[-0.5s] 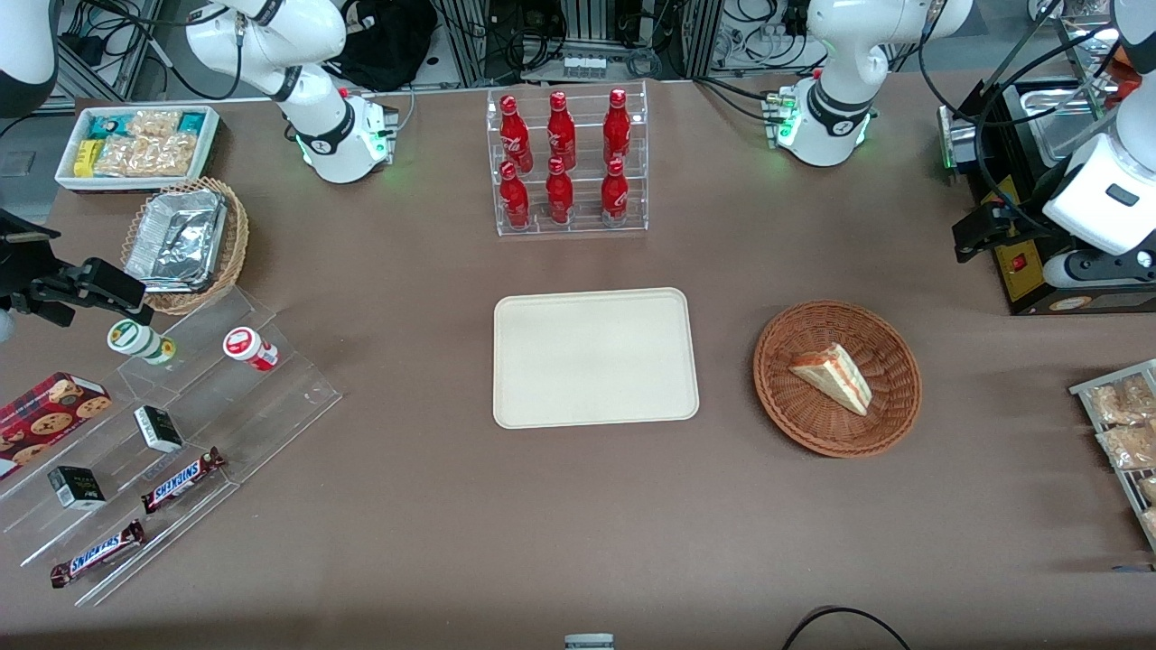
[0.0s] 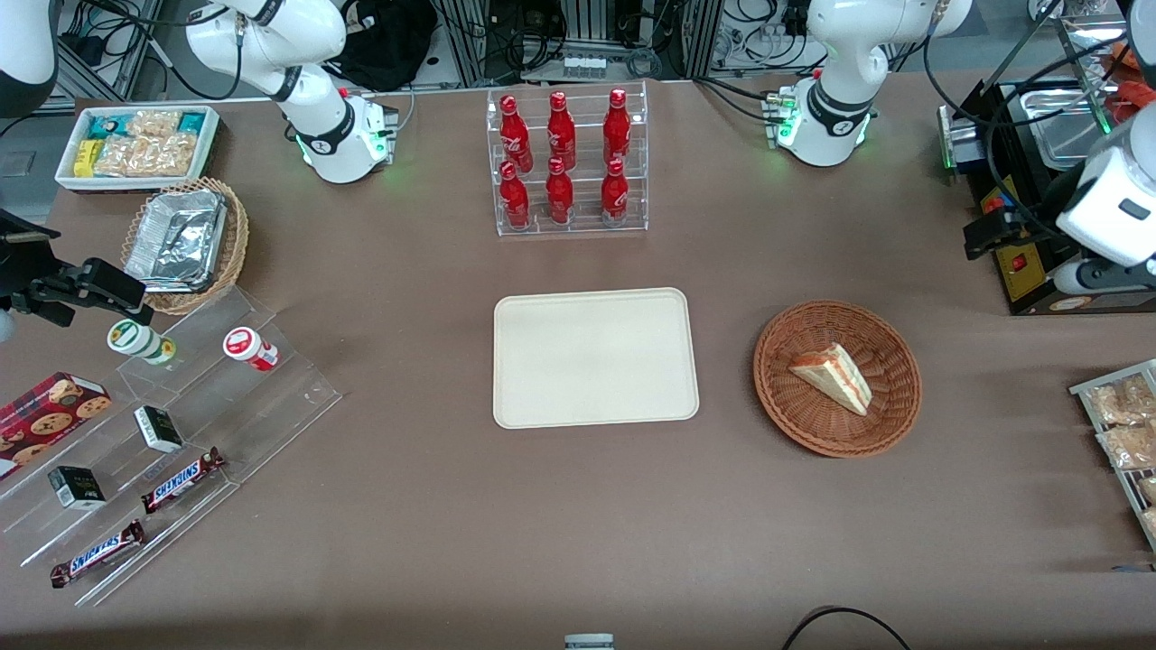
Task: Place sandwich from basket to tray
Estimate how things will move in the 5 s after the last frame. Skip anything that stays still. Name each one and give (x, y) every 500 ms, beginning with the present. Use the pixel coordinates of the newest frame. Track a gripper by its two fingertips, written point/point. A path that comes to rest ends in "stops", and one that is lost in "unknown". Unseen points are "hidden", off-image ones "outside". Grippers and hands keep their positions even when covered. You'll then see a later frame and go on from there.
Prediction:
triangular sandwich: (833, 377) (833, 377) (833, 377) (833, 377) (833, 377) (836, 374) (808, 361) (730, 351) (645, 356) (608, 356) (595, 353)
gripper: (971, 252)/(1047, 244) (915, 325)/(977, 311) (846, 371)/(890, 346) (824, 371)/(857, 340) (818, 381)/(847, 348) (826, 381)/(840, 366) (820, 345)/(829, 337) (706, 320)/(715, 317) (624, 325)/(632, 323) (589, 333)/(596, 332) (585, 334)/(595, 333)

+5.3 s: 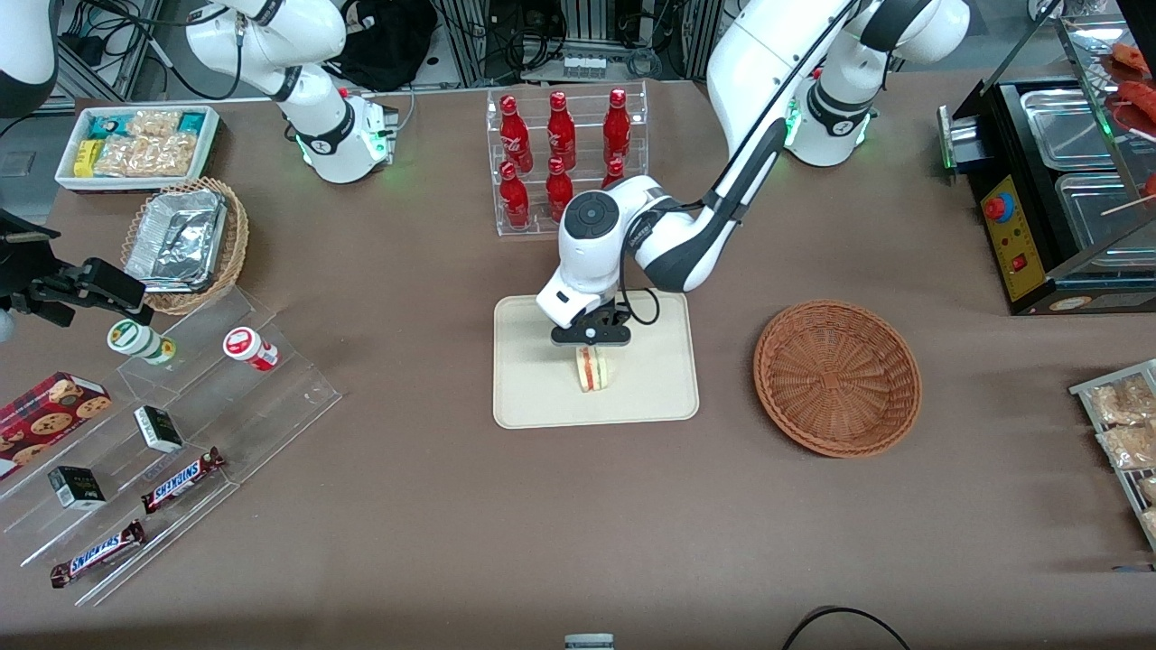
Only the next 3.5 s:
gripper: (579, 335)/(598, 335) (571, 342)/(623, 334) (702, 322)/(758, 296) (844, 274)/(909, 254) (930, 240)/(1002, 229) (949, 236)/(1021, 225) (963, 233)/(1039, 225) (972, 244)/(1049, 239)

